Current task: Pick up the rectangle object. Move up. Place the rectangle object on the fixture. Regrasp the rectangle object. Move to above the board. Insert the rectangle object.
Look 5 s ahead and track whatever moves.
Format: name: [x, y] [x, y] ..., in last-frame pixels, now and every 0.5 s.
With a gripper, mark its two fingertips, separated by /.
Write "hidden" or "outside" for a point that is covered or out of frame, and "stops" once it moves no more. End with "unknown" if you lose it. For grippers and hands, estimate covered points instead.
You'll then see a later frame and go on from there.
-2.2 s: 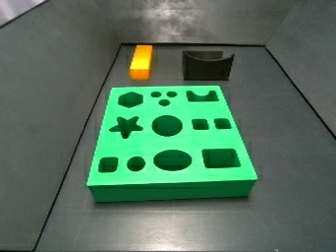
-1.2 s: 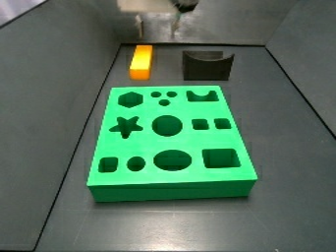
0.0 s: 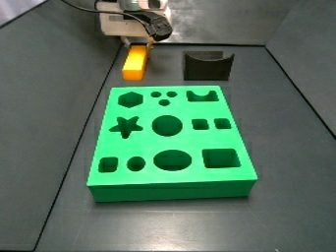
orange rectangular block: [135, 63] [136, 62] [134, 61] [132, 54] [131, 43] [129, 23] [127, 2] [143, 11] [160, 21] [178, 14] [197, 3]
gripper: [146, 57]/[135, 56] [148, 56]/[136, 55] [146, 55]/[135, 55] [145, 50]/[133, 49] [144, 36]/[132, 35] [144, 18]/[131, 17] outside [151, 4]/[136, 5] [169, 16]/[152, 17] [187, 20]/[171, 22] [202, 7]/[186, 7]

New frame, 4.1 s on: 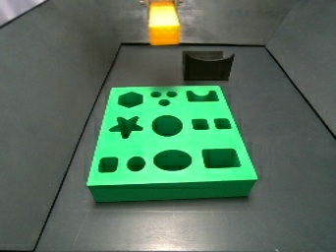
orange rectangular block: [163, 23] [182, 12] [201, 1] [205, 12] [210, 23] [213, 34] [211, 46] [210, 53] stops
gripper: [173, 18]/[156, 18] [190, 20]/[174, 22] [203, 5]/[188, 6] [217, 3]/[202, 3] [215, 27]/[201, 27] [213, 54]/[200, 54] [213, 67]/[200, 67] [223, 61]/[194, 61] [228, 38]/[196, 39] [236, 22]/[201, 20] outside

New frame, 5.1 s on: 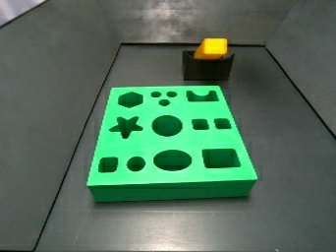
orange rectangular block: [209, 54] [209, 54] [209, 54] [209, 54] [209, 54] [209, 54] [209, 54] [209, 53] [209, 47] [215, 25] [220, 5]
gripper: outside outside outside outside outside outside [237, 10]/[199, 9] [232, 38]/[197, 38] [220, 52]/[205, 52] [226, 26]/[211, 27] outside

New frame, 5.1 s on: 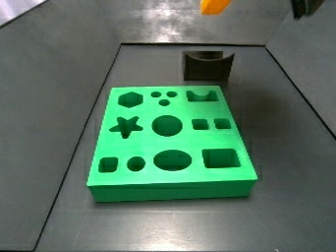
orange rectangular block: [220, 1] [212, 0] [203, 0] [179, 2] [162, 5] [159, 7] [177, 25] [199, 53] [217, 82] [233, 98] [246, 93]
gripper: outside outside outside outside outside outside outside [223, 26]/[185, 24] [237, 70]/[202, 68] [261, 71]/[227, 71] [269, 67]/[235, 69]

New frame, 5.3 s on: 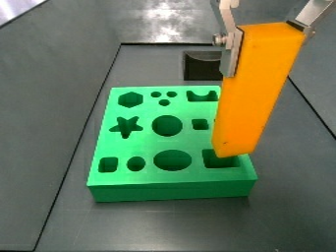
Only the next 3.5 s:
orange rectangular block: [254, 89] [250, 96] [247, 102] [244, 106] [240, 109] [237, 111] [240, 115] [243, 120]
gripper: [272, 69]/[238, 73] [272, 70]/[238, 73] [266, 84]/[233, 86] [260, 91]/[227, 93] [257, 94]/[224, 94] [255, 96]/[222, 96] [257, 97]/[224, 98] [259, 109]/[227, 110]

